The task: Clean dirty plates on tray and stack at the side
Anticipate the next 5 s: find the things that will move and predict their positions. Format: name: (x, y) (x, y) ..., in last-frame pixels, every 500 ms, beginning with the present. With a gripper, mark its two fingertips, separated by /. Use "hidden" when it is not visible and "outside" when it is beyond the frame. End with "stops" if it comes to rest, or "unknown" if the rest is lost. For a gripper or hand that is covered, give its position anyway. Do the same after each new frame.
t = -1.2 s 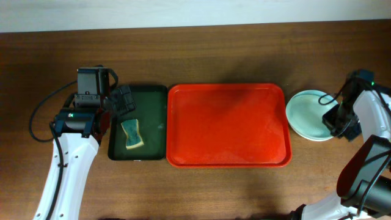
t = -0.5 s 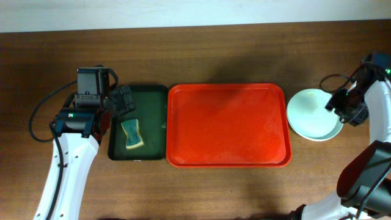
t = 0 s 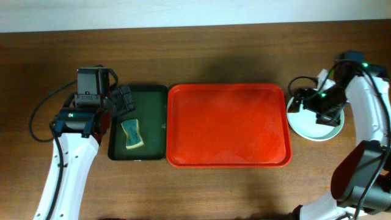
robot's right gripper: (288, 111)/(315, 122) (280, 111)/(306, 119) (280, 110)/(307, 118) (298, 103)/(333, 108) (292, 151)/(333, 137) (321, 197)/(377, 179) (287, 150)/(336, 131) (267, 133)/(303, 120) (264, 137)/(296, 130) stops

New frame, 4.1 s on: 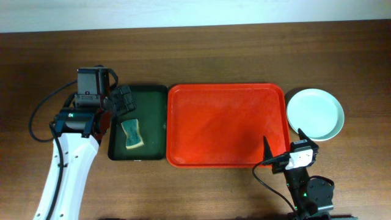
robot's left gripper: (94, 106)/(126, 96) (94, 106)/(126, 96) (94, 106)/(126, 96) (90, 120)/(123, 109) (91, 162)/(123, 151) (66, 138)/(101, 130) (90, 136)/(122, 131) (99, 141)/(131, 139) stops

